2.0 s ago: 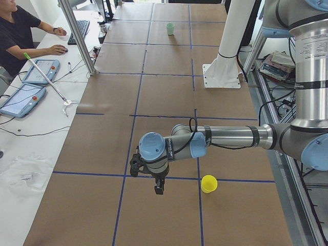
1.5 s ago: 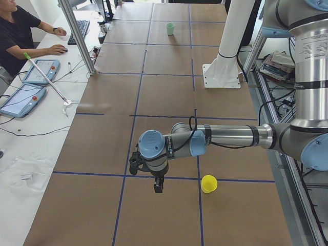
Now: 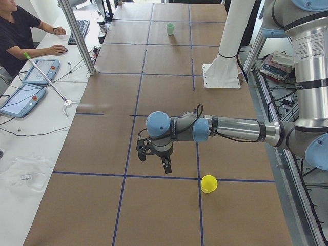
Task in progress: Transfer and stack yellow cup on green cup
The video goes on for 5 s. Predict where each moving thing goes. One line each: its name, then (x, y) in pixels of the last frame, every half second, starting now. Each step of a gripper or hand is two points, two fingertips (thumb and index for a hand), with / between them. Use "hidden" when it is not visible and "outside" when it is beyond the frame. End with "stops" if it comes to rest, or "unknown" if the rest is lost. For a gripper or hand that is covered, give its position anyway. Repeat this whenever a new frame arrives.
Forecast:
hand on the left: (64, 48)/(68, 50) (64, 48)/(68, 50) (64, 48)/(68, 50) (62, 43)/(65, 46) (58, 36)/(61, 39) (55, 29)/(57, 33) (55, 28)/(57, 32) (55, 27)/(57, 32) (54, 27)/(56, 32) (55, 28)/(58, 32) (56, 28)/(59, 33)
hand on the right: (61, 35)/(66, 34) (61, 35)/(66, 34) (61, 35)/(66, 34) (60, 36)/(64, 34) (58, 37)/(62, 35) (56, 38)/(60, 36) (56, 38)/(60, 37) stops
robot's left gripper: (168, 170)/(165, 152) (172, 161)/(162, 149) (176, 161)/(163, 155) (188, 161)/(172, 160) (200, 162)/(184, 165) (206, 166)/(190, 171) (208, 170)/(192, 175) (208, 173)/(193, 179) (209, 172)/(193, 179) (209, 174)/(194, 180) (210, 175)/(195, 182)

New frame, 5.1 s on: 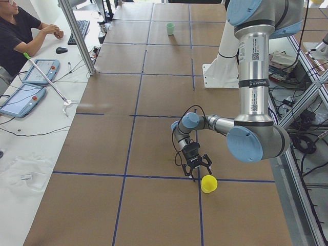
yellow cup: (209, 184) (209, 184) (209, 184) (209, 184) (209, 185) (210, 185) (202, 183) (193, 181) (173, 163) (151, 141) (139, 126)
hand on the left: (56, 28)/(59, 33) (60, 31)/(64, 35) (64, 34)/(68, 37) (65, 35)/(70, 37) (61, 31)/(64, 35) (56, 28)/(59, 32) stops
robot's left gripper: (211, 175)/(196, 182) (214, 176)/(199, 184) (214, 180)/(200, 188) (215, 182)/(201, 191) (216, 185)/(203, 193) (217, 187)/(206, 194) (213, 188)/(202, 194) (202, 187)/(190, 190) (177, 173)/(164, 172) (153, 148)/(142, 145) (137, 123)/(129, 118)

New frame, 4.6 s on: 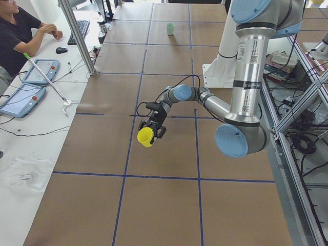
yellow cup: (146, 137) (137, 123) (128, 108) (135, 98) (143, 89) (150, 79) (159, 64) (161, 59) (163, 55) (165, 51) (165, 53)
hand on the left: (54, 27)/(56, 32) (54, 27)/(57, 32) (54, 27)/(57, 32) (54, 27)/(56, 32) (54, 27)/(56, 32) (53, 27)/(55, 32) (54, 27)/(56, 32) (59, 30)/(62, 34) (64, 34)/(69, 37) (69, 37)/(74, 39) (69, 37)/(75, 39)
robot's left gripper: (148, 142)/(138, 137) (135, 121)/(128, 114) (128, 114)/(124, 107) (127, 103)/(127, 97) (136, 95)/(138, 89) (147, 84)/(151, 79) (156, 70)/(161, 64) (158, 59)/(164, 55) (161, 56)/(167, 53) stops
robot's right gripper: (172, 5)/(169, 3) (171, 5)/(168, 3) (172, 5)/(168, 4) (171, 5)/(167, 4) (171, 5)/(168, 5) (167, 5)/(163, 4) (160, 12)/(157, 10) (159, 20)/(156, 17) (158, 25)/(156, 22) (159, 35)/(159, 33) (160, 41)/(161, 39)

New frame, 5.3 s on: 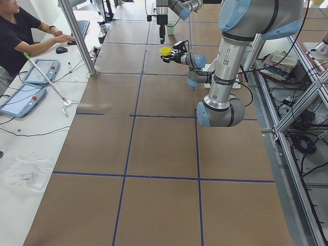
yellow cup: (166, 53) (166, 53) (166, 52) (166, 52) (166, 51) (167, 50) (164, 42) (161, 33) (159, 23) (163, 16) (165, 16)
hand on the left: (69, 37)/(75, 39) (69, 37)/(75, 39) (69, 37)/(74, 39) (68, 38)/(74, 40) (65, 41)/(71, 43) (63, 44)/(67, 46) (63, 46)/(67, 49) stops
robot's left gripper: (161, 57)/(167, 53) (161, 57)/(167, 53) (161, 56)/(167, 52) (161, 55)/(167, 52) (162, 55)/(168, 51) (168, 56)/(175, 50) (168, 57)/(175, 50) (162, 55)/(170, 48) (157, 60)/(163, 53) (152, 81)/(157, 73) (149, 97)/(154, 89)
robot's right gripper: (162, 45)/(163, 43) (164, 49)/(165, 46) (165, 51)/(165, 49) (165, 51)/(165, 50) (164, 51)/(164, 50) (163, 49)/(163, 49) (162, 42)/(162, 41) (157, 31)/(158, 31) (158, 20)/(159, 20) (163, 13)/(163, 13) (165, 13)/(165, 13)

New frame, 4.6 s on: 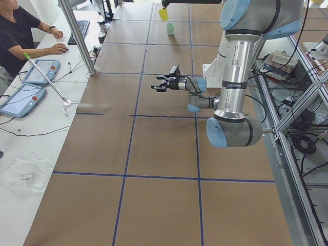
yellow cup: (163, 14) (165, 17) (166, 18) (167, 18) (168, 19) (169, 22) (170, 24) stops
hand on the right: (57, 38)/(61, 37) (57, 38)/(61, 37) (58, 38)/(62, 37) (58, 38)/(62, 37) (59, 37)/(64, 36) (66, 33)/(71, 33) (72, 30)/(78, 29) (77, 27)/(83, 26) (73, 30)/(79, 28) (70, 33)/(75, 30) (67, 35)/(72, 31)
robot's left gripper: (151, 86)/(156, 78) (149, 98)/(153, 89) (142, 101)/(147, 92) (130, 112)/(136, 103) (127, 118)/(133, 108) (127, 118)/(133, 108) (127, 117)/(133, 107) (128, 127)/(133, 117) (125, 142)/(130, 132) (121, 153)/(128, 141) (134, 163)/(137, 146)
robot's right gripper: (163, 13)/(164, 12) (165, 14)/(165, 14) (167, 16)/(167, 16) (167, 16)/(167, 16) (168, 17)/(168, 16) (168, 17)/(168, 17) (169, 19)/(169, 17) (168, 20)/(171, 16) (168, 19)/(170, 15) (164, 13)/(165, 8) (162, 7)/(162, 2)

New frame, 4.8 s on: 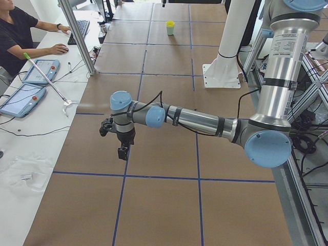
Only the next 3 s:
robot's left gripper: (126, 159)/(132, 145) (143, 168)/(142, 150) (146, 170)/(145, 152) (146, 169)/(146, 151) (151, 170)/(152, 151) (157, 169)/(157, 151) (157, 165)/(158, 147)
robot's right gripper: (163, 9)/(163, 4) (161, 6)/(161, 1) (161, 6)/(160, 1) (164, 7)/(164, 2) (175, 2)/outside stops

